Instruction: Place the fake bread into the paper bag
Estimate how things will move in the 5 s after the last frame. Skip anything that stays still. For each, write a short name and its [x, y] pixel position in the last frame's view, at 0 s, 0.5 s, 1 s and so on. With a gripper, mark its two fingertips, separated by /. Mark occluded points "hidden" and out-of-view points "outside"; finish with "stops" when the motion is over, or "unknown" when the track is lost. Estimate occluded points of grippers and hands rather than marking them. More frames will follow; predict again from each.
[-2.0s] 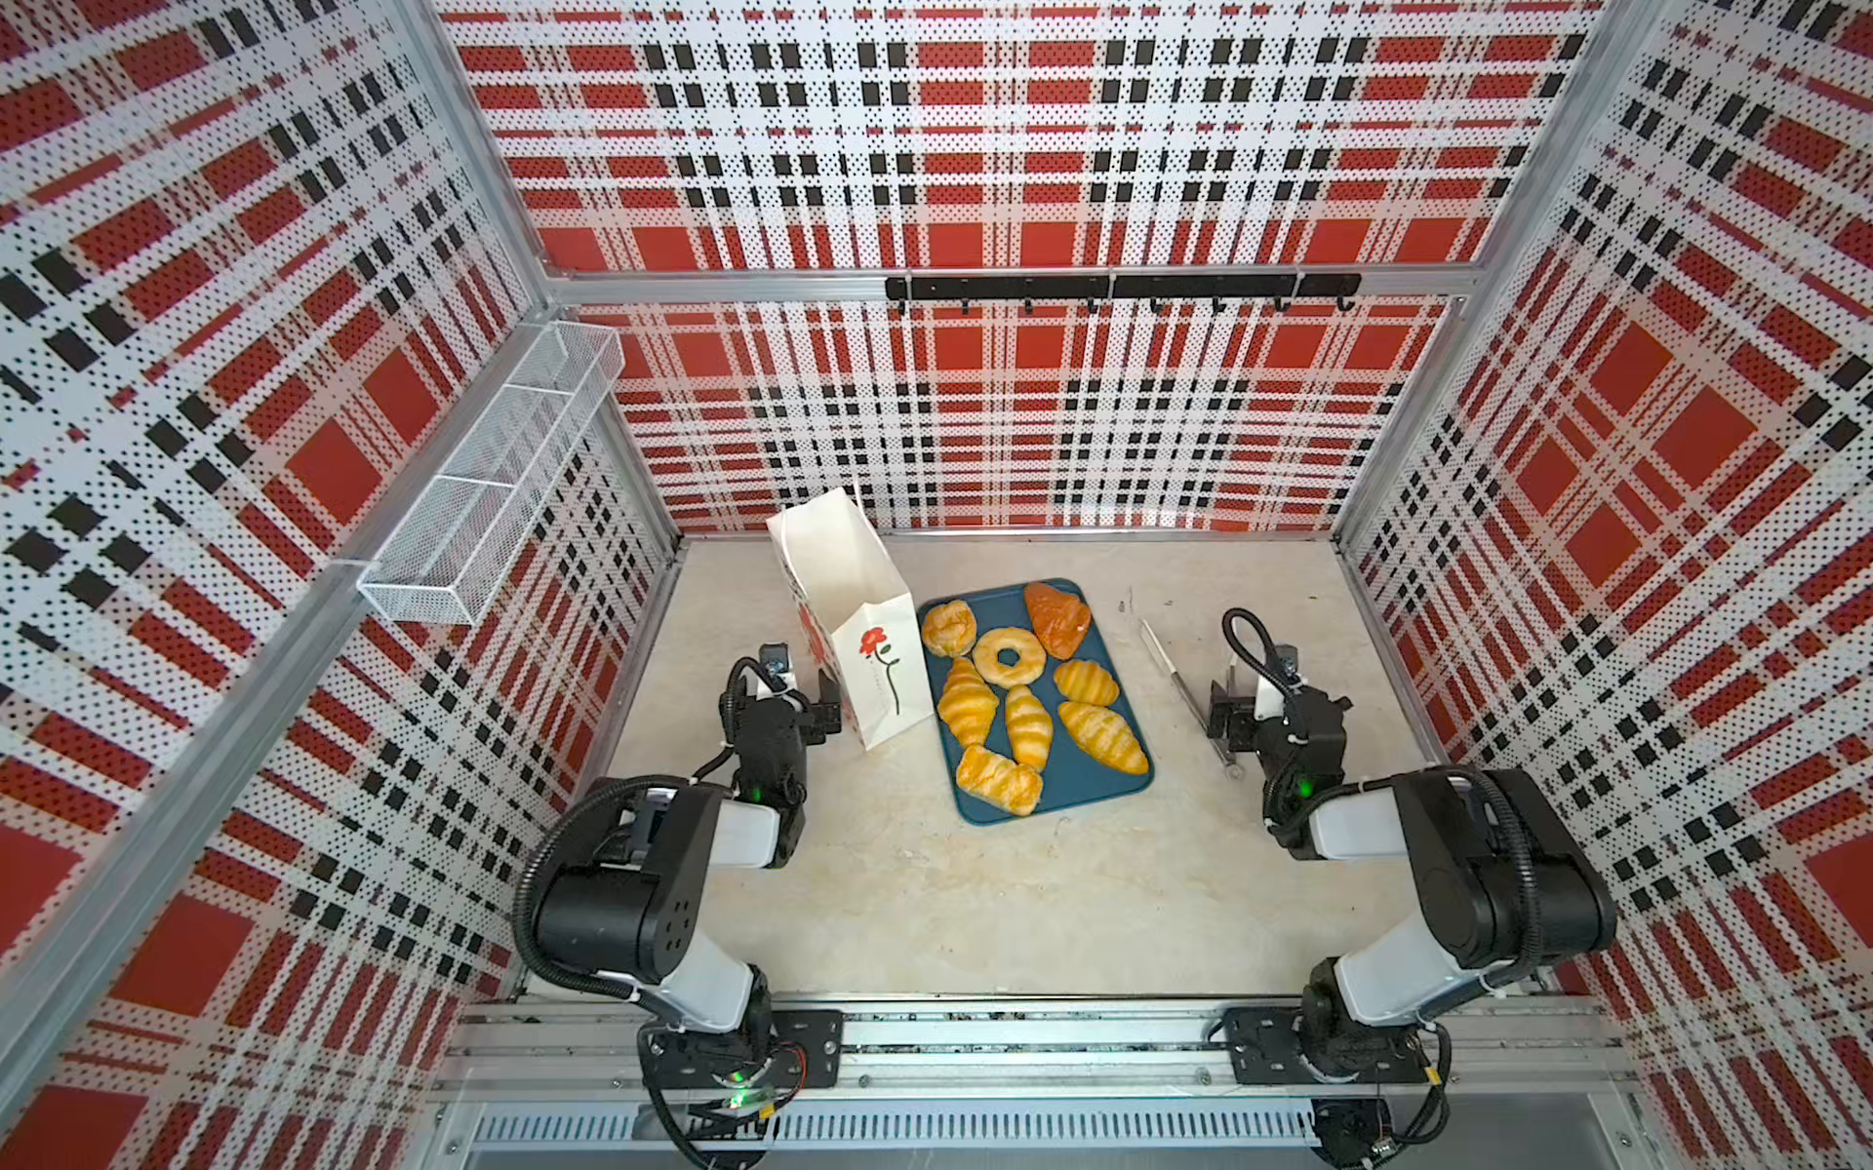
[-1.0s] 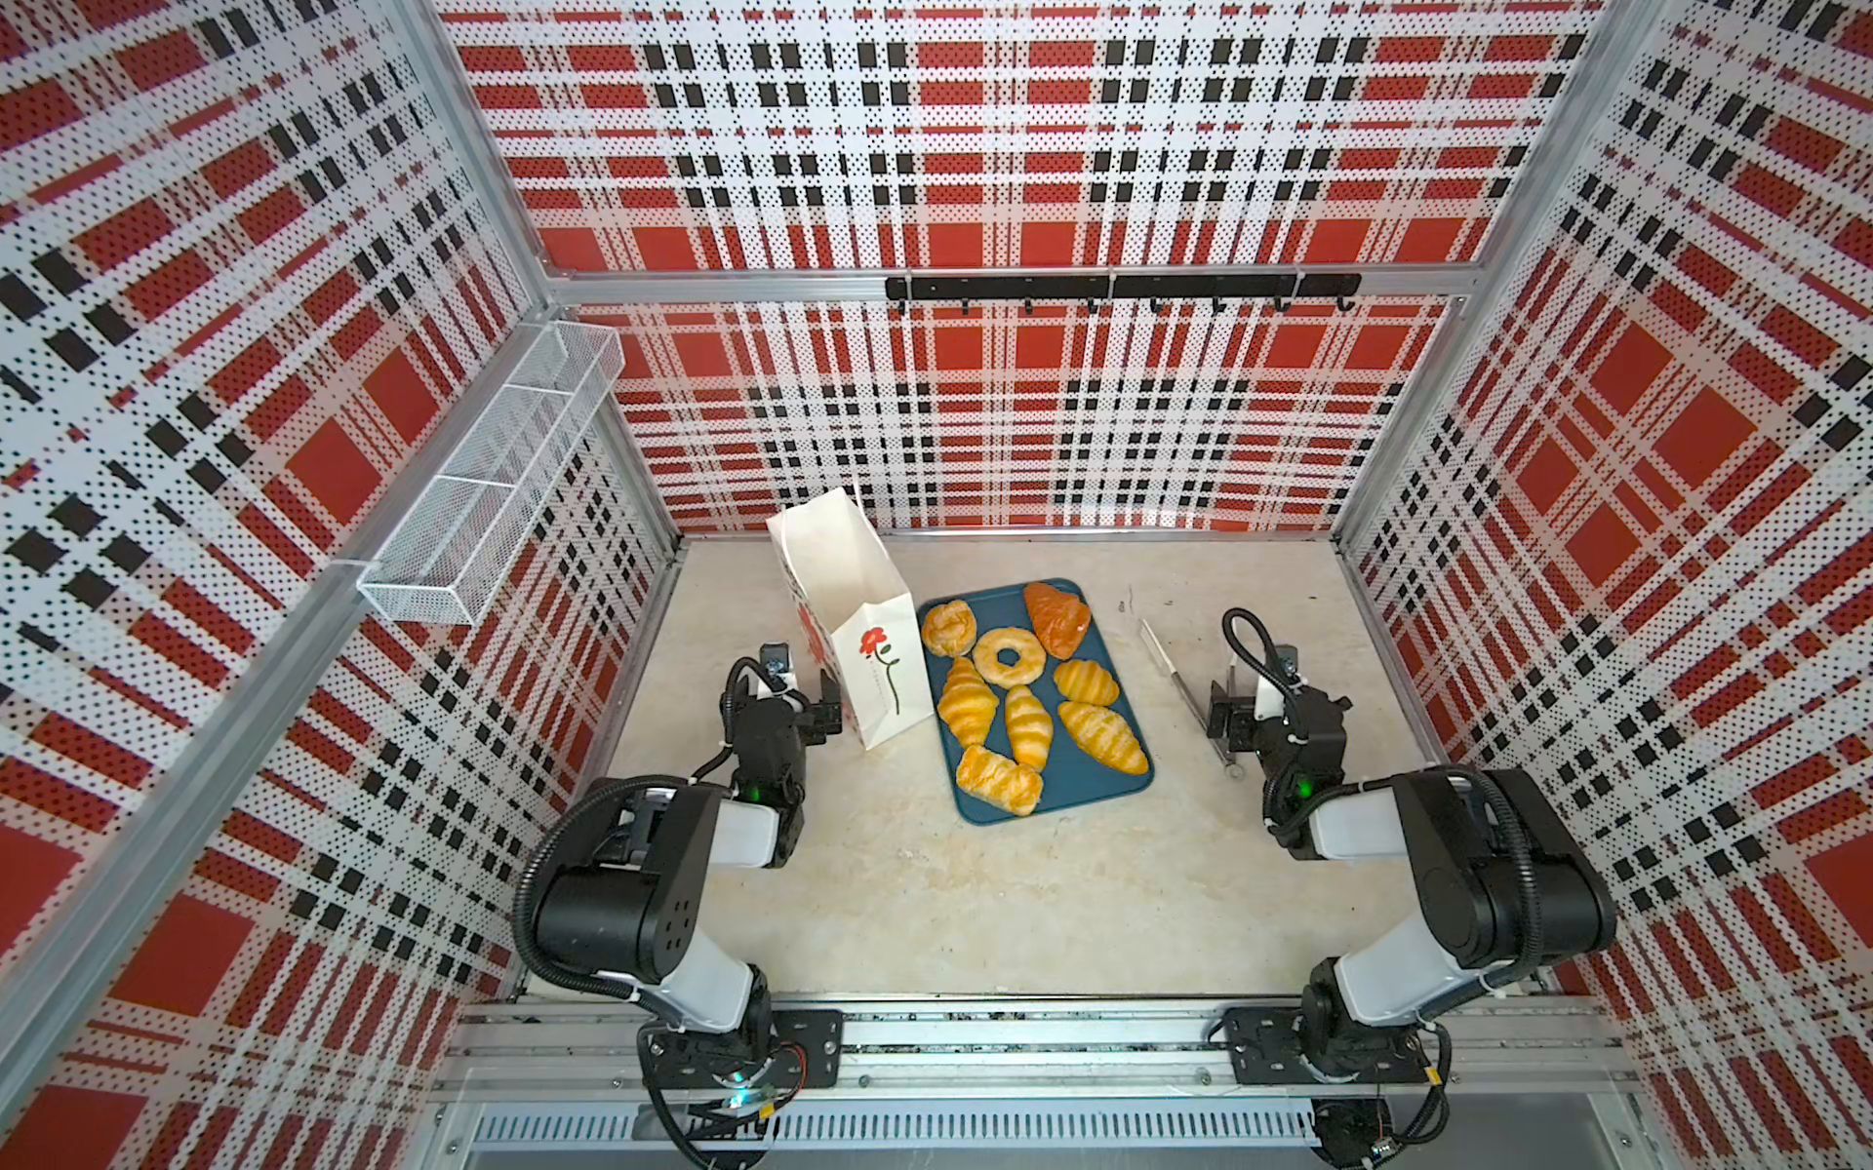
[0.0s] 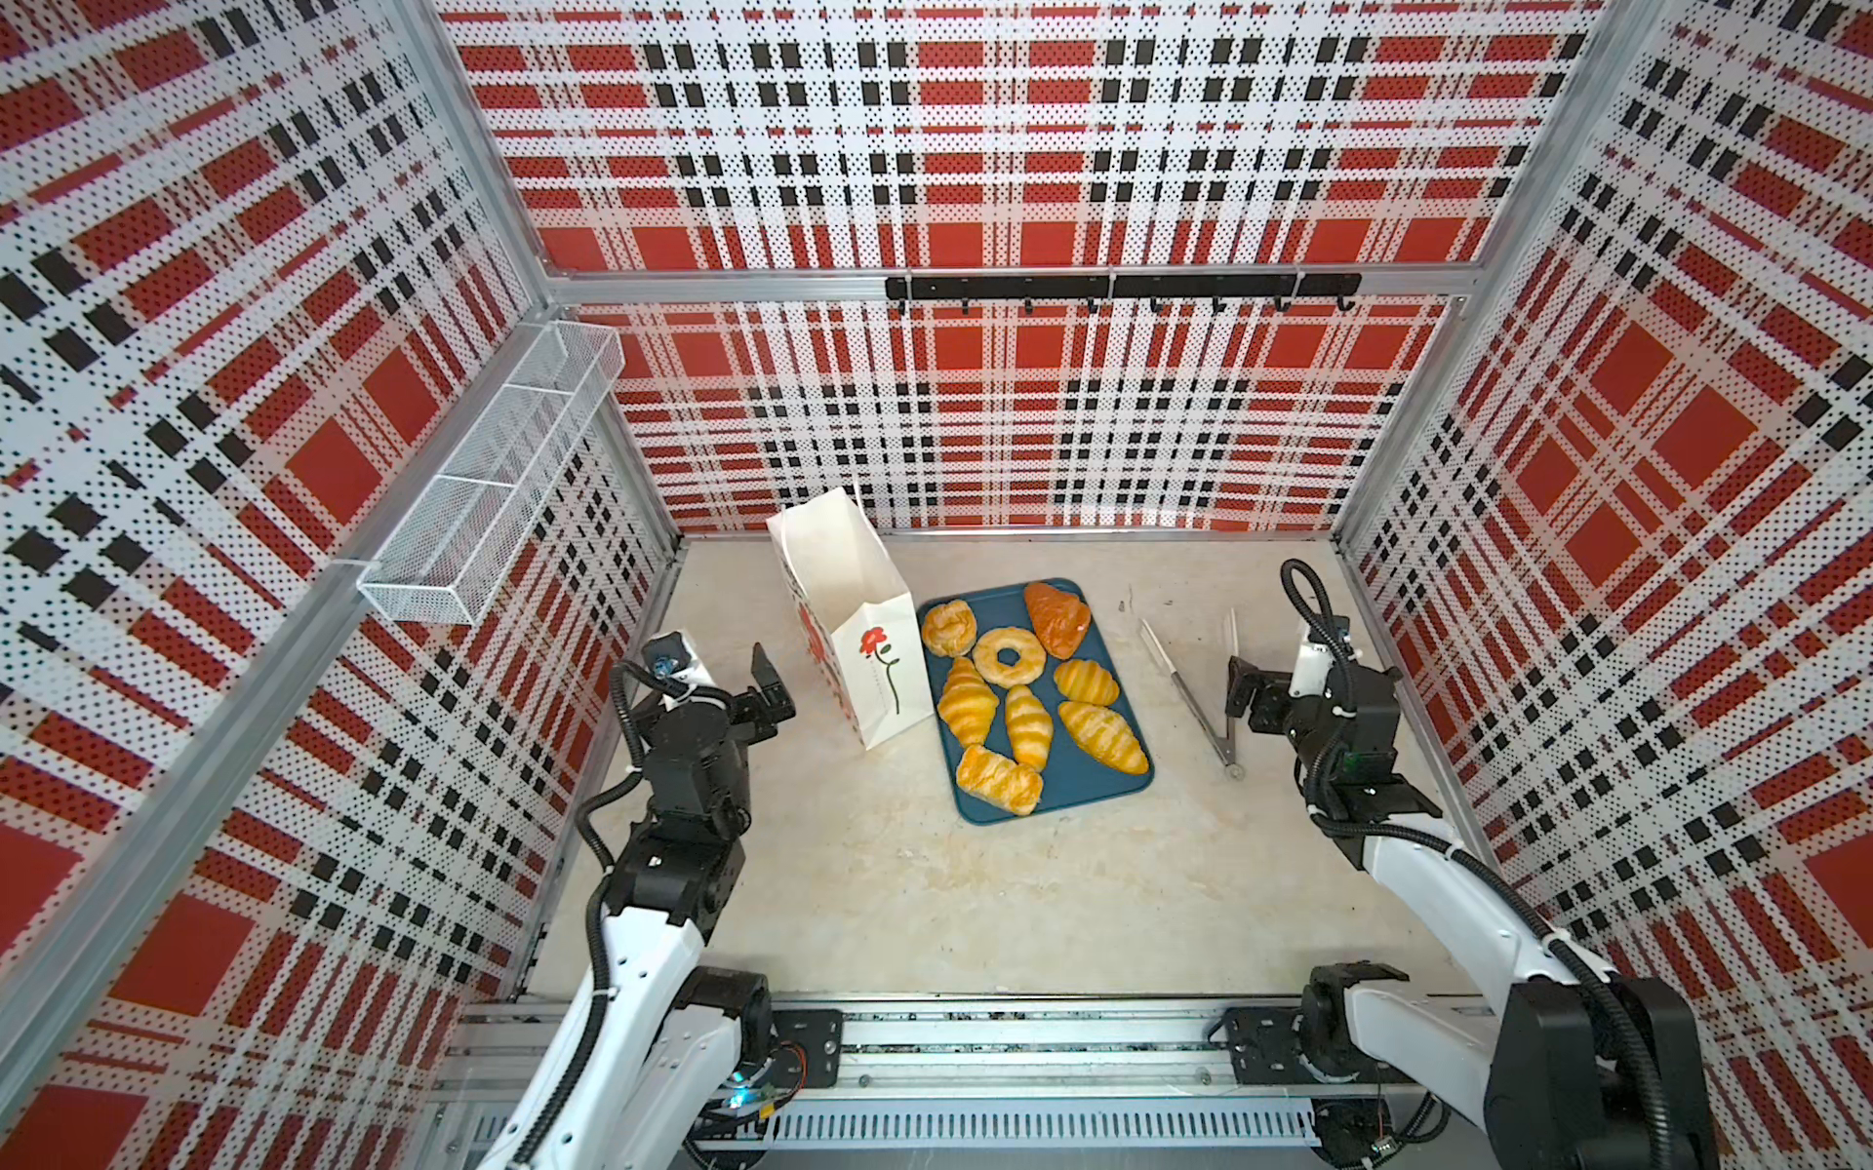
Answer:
robot's left gripper: [675, 678]/[758, 649] [713, 634]/[794, 609] [764, 629]/[812, 610] [779, 612]/[811, 598] [795, 601]/[807, 596] [797, 589]/[799, 588] [793, 580]/[803, 577] [745, 614]/[813, 589] [756, 674]/[841, 660] [829, 689]/[915, 694] [861, 681]/[945, 695]
robot's right gripper: [1235, 661]/[1306, 667] [1238, 696]/[1306, 709] [1248, 715]/[1317, 730] [1256, 723]/[1327, 739] [1257, 731]/[1329, 747] [1256, 730]/[1328, 746] [1255, 732]/[1327, 747] [1250, 729]/[1312, 742] [1231, 698]/[1275, 707] [1226, 712]/[1256, 718] [1230, 721]/[1233, 722]

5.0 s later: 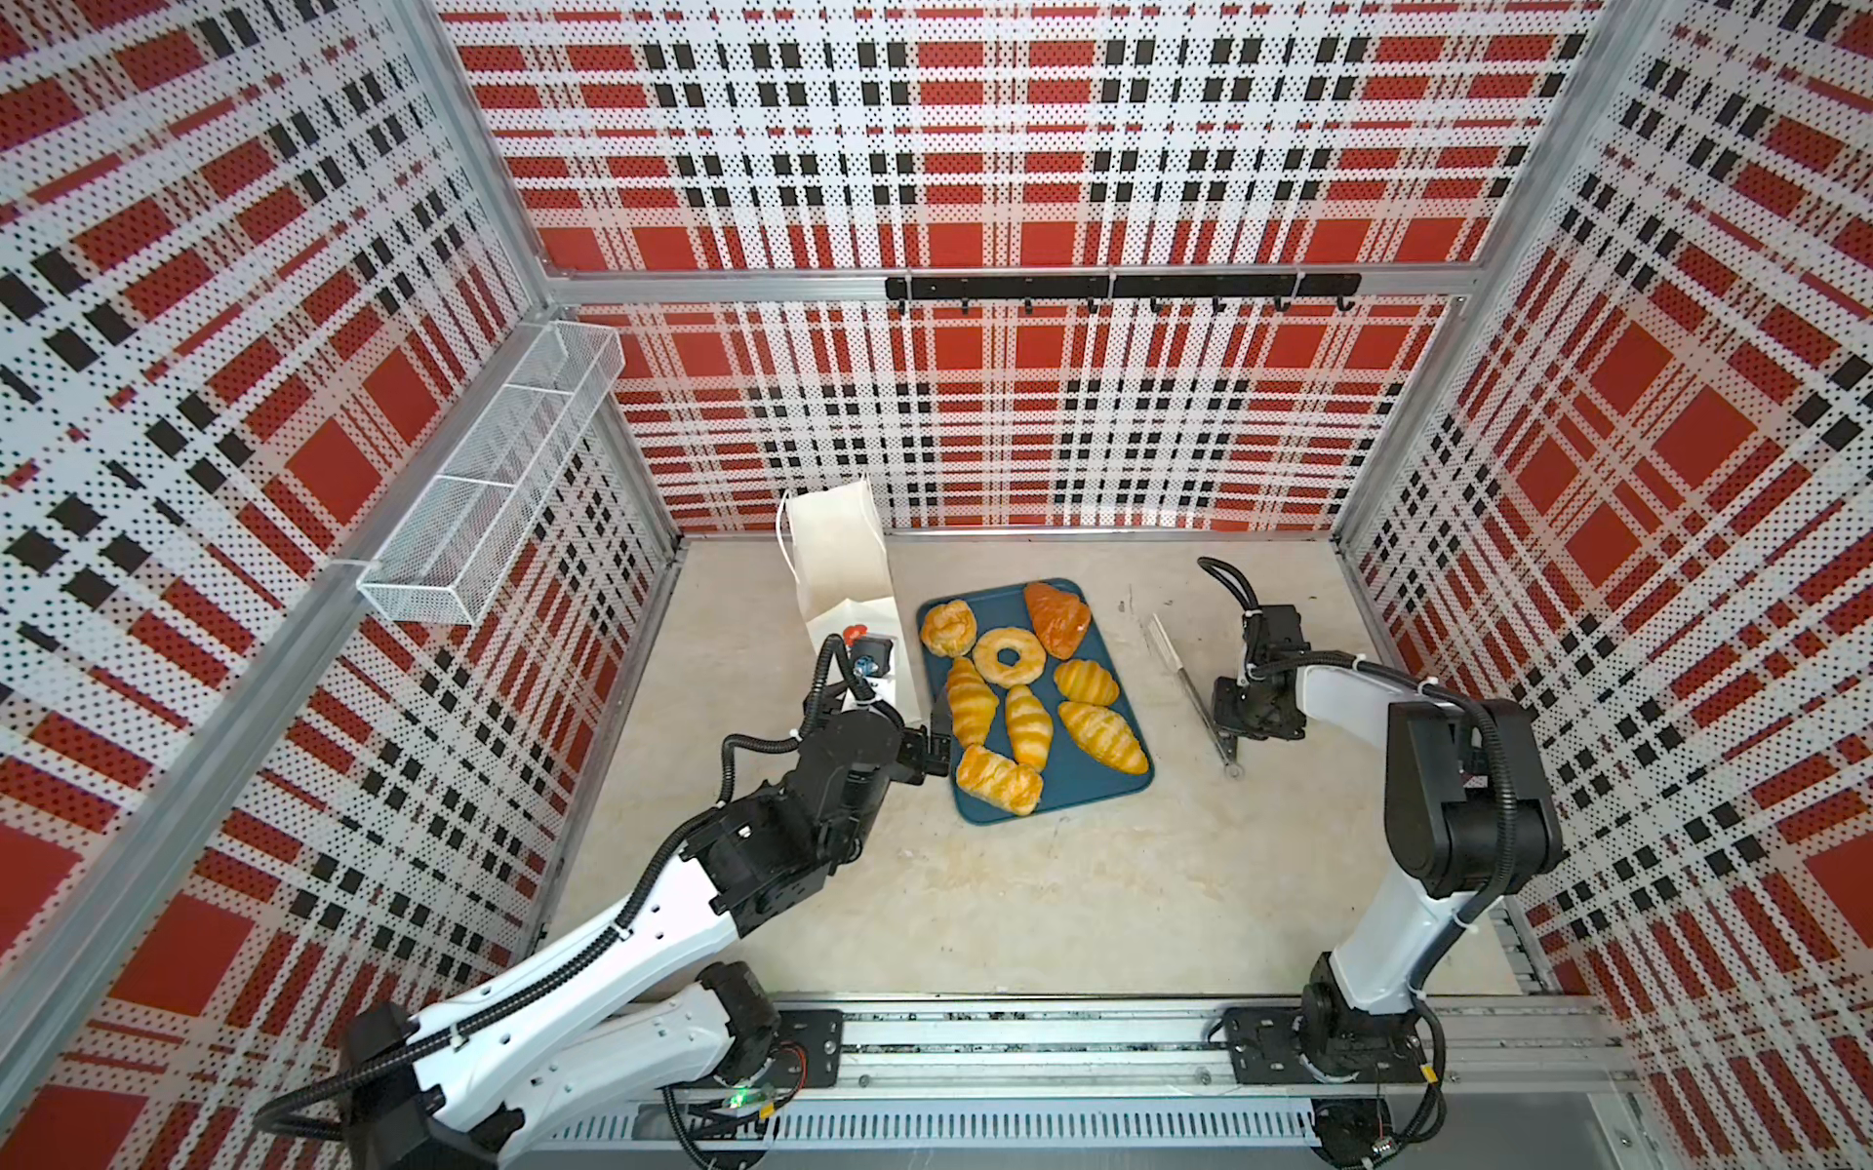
metal tongs with white tips: [1209, 679] [1207, 637] [1168, 609] [1118, 600] stops
robot's left gripper: [861, 681]/[944, 695] [894, 671]/[975, 688] [960, 628]/[1031, 652] [1010, 587]/[1070, 615] [1049, 583]/[1092, 617] [1073, 584]/[1103, 614] [1092, 584]/[1109, 607] [1100, 589]/[1107, 599] [1106, 587]/[1109, 590] stops
robot's right gripper: [1230, 721]/[1233, 722] [1228, 683]/[1231, 684] [1178, 656]/[1180, 656] [1121, 654]/[1123, 654] [1107, 660]/[1107, 661] [1102, 665]/[1103, 665] [1095, 668]/[1095, 668] [1094, 666]/[1095, 666] [1099, 660]/[1109, 657] [1146, 637]/[1155, 634] [1116, 655]/[1113, 649]

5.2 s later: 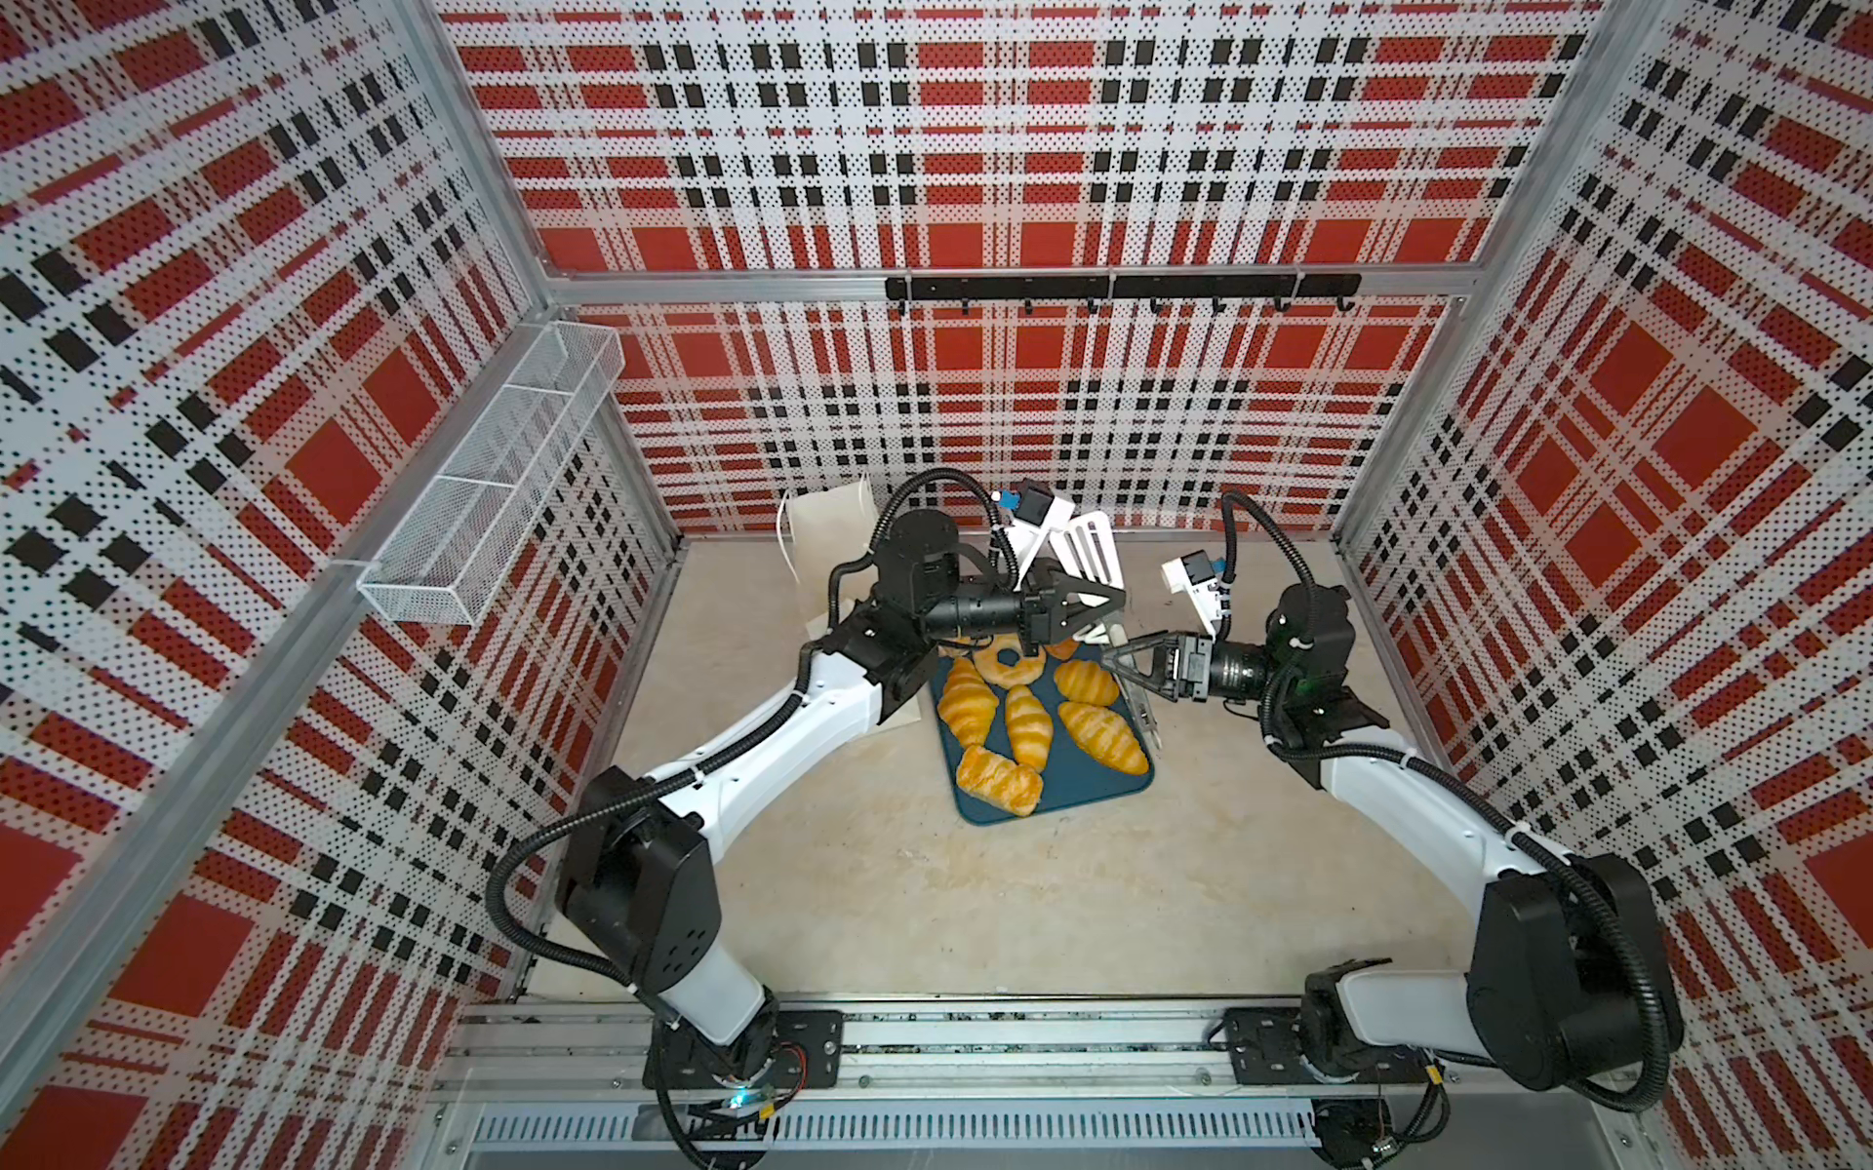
metal tongs with white tips: [1109, 608] [1118, 611] [1124, 620] [1125, 614] [1126, 613] [1128, 626] [1154, 658] [1164, 710] [1153, 751] [1150, 763] [1143, 769]
robot's left gripper: [1122, 594]/[1125, 598] [1134, 600]/[1136, 604] [1139, 606]/[1142, 610] [1141, 601]/[1143, 605] [1137, 595]/[1140, 600] [1101, 588]/[1116, 607] [1051, 605]/[1091, 631] [1025, 616]/[1079, 643] [1008, 644]/[1069, 673] [964, 677]/[1031, 705] [935, 706]/[1003, 734]
robot's right gripper: [1104, 658]/[1101, 654] [1096, 643]/[1088, 642] [1092, 645]/[1084, 644] [1092, 650]/[1087, 649] [1093, 649]/[1090, 646] [1103, 661]/[1110, 661] [1127, 688]/[1155, 688] [1153, 743]/[1192, 734] [1156, 788]/[1196, 769] [1157, 805]/[1194, 784] [1154, 812]/[1194, 792]

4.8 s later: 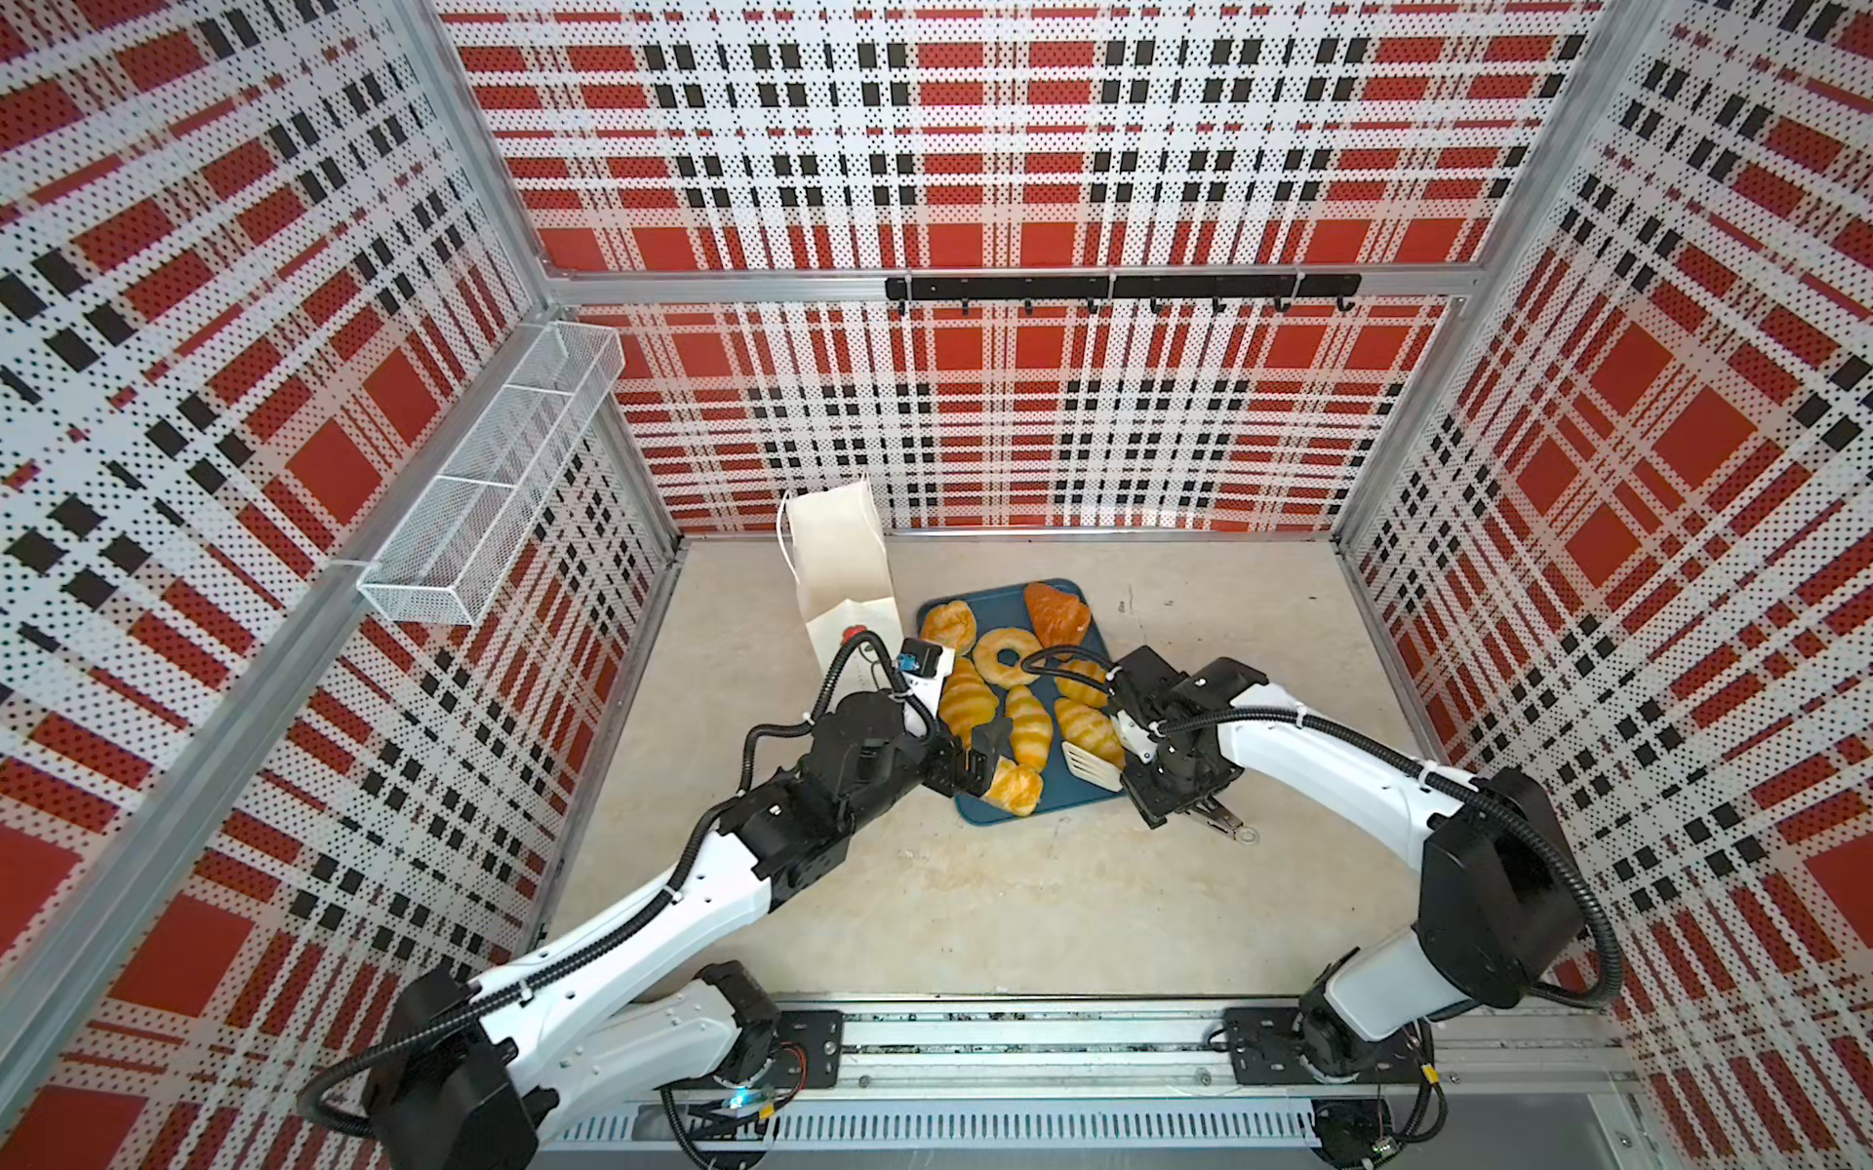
metal tongs with white tips: [1144, 769] [1140, 767] [1136, 765] [1132, 763] [1130, 762] [1128, 757] [1116, 743] [1084, 722] [1040, 696] [978, 650] [928, 614]
oval striped bread loaf: [1097, 734] [1096, 732] [1092, 730] [1088, 728] [1083, 724] [1074, 709] [1057, 692] [1020, 663] [971, 629] [903, 576] [852, 537]
robot's left gripper: [941, 697]/[1009, 724] [922, 722]/[994, 750] [914, 747]/[985, 777] [907, 754]/[978, 784] [898, 761]/[970, 790] [883, 761]/[957, 786] [875, 760]/[951, 784] [861, 739]/[940, 759] [797, 729]/[881, 735] [762, 736]/[844, 726] [767, 743]/[847, 728]
robot's right gripper: [1149, 812]/[1186, 792] [1149, 809]/[1189, 789] [1139, 804]/[1179, 784] [1143, 805]/[1175, 787] [1146, 803]/[1170, 789] [1140, 793]/[1161, 780] [1122, 777]/[1141, 766] [1088, 758]/[1105, 748] [1042, 735]/[1057, 723] [974, 690]/[989, 678] [912, 647]/[927, 635]

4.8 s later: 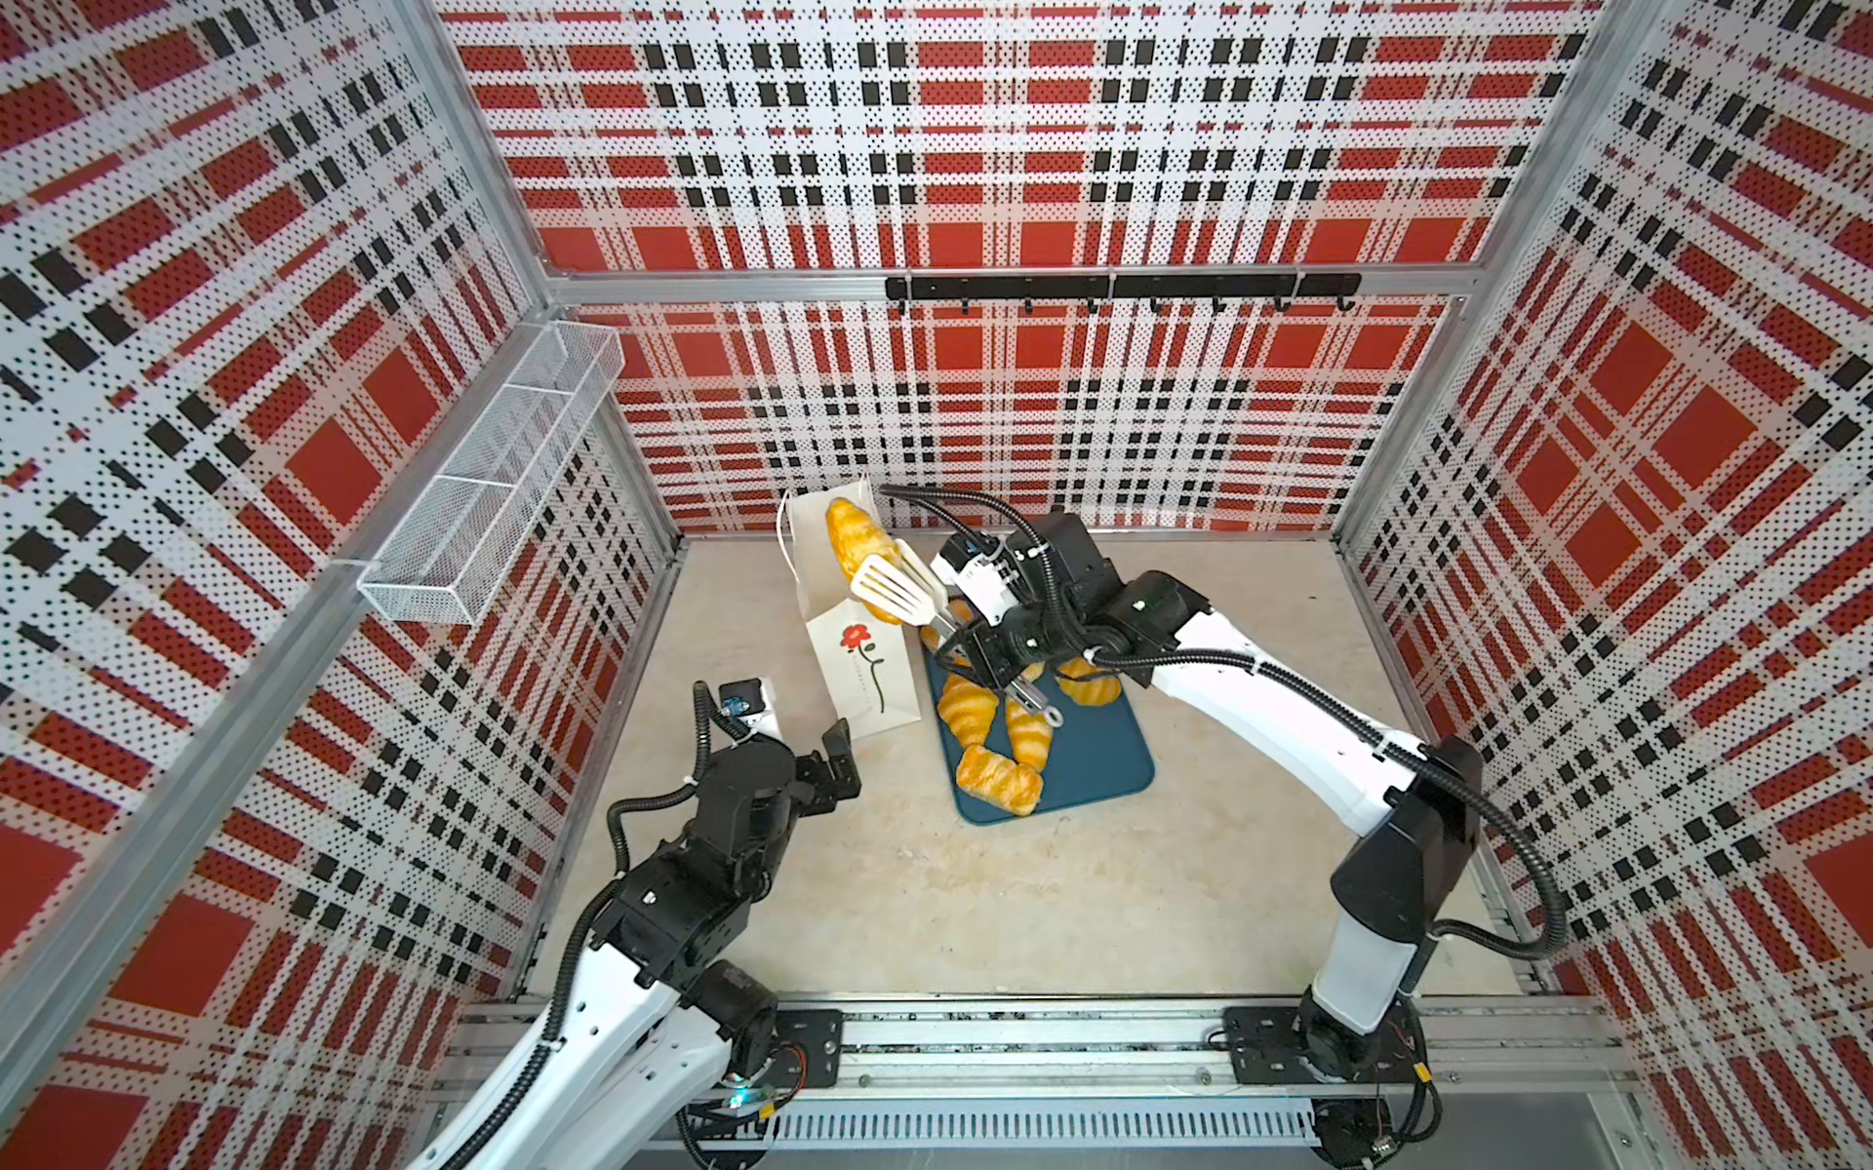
metal tongs with white tips: [945, 626] [908, 601] [903, 594] [906, 592] [913, 591] [958, 608] [1016, 667] [1049, 723] [1071, 763] [1077, 787] [1082, 794]
oval striped bread loaf: [866, 547] [836, 526] [833, 523] [838, 528] hidden hidden hidden hidden hidden hidden hidden
robot's left gripper: [763, 740]/[843, 726] [771, 744]/[849, 729] [771, 745]/[849, 729] [774, 746]/[852, 731] [774, 754]/[853, 740] [782, 758]/[861, 745] [793, 772]/[872, 761] [803, 804]/[879, 790] [807, 824]/[881, 806] [814, 828]/[888, 810] [823, 831]/[897, 816]
robot's right gripper: [936, 662]/[951, 649] [900, 633]/[917, 621] [900, 624]/[920, 610] [904, 621]/[932, 602] [904, 623]/[937, 600] [948, 647]/[980, 620] [1012, 705]/[1042, 676] [1054, 766]/[1083, 737] [1074, 807]/[1101, 776] [1082, 833]/[1104, 799] [1093, 837]/[1115, 801]

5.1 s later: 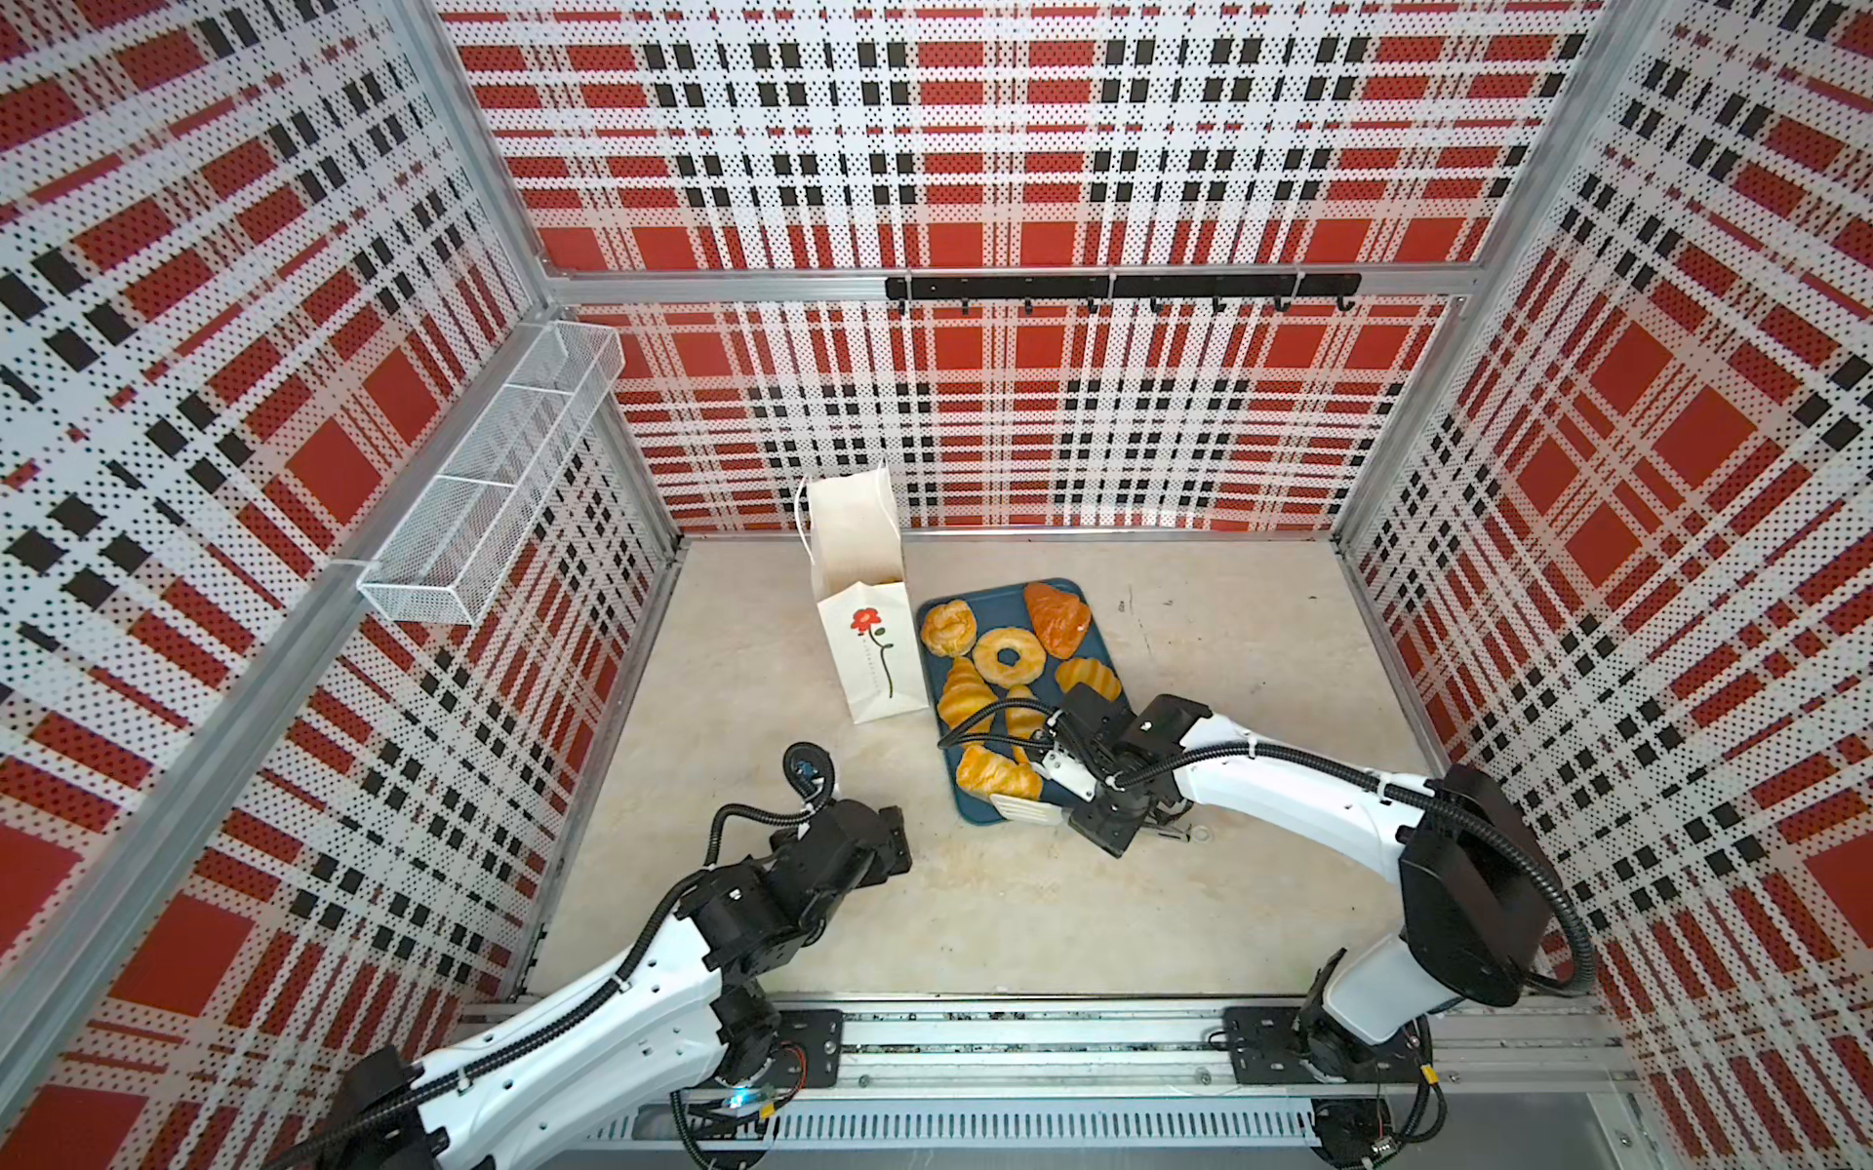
metal tongs with white tips: [1083, 796] [1083, 796] [1083, 796] [1083, 799] [1083, 800] [1083, 801] [1081, 780] [1080, 759] [1064, 741] [1041, 713] [1002, 664]
rectangular striped pastry: [998, 778] [998, 778] [995, 781] [998, 781] [996, 783] [995, 784] [996, 751] [998, 719] [984, 698] [959, 655] [922, 599]
robot's right gripper: [1095, 837]/[1116, 801] [1092, 834]/[1111, 799] [1091, 837]/[1108, 803] [1098, 837]/[1114, 802] [1104, 829]/[1114, 802] [1104, 823]/[1111, 804] [1106, 807]/[1114, 792] [1096, 790]/[1105, 778] [1079, 778]/[1089, 766] [1049, 754]/[1059, 743] [1004, 702]/[1014, 691]

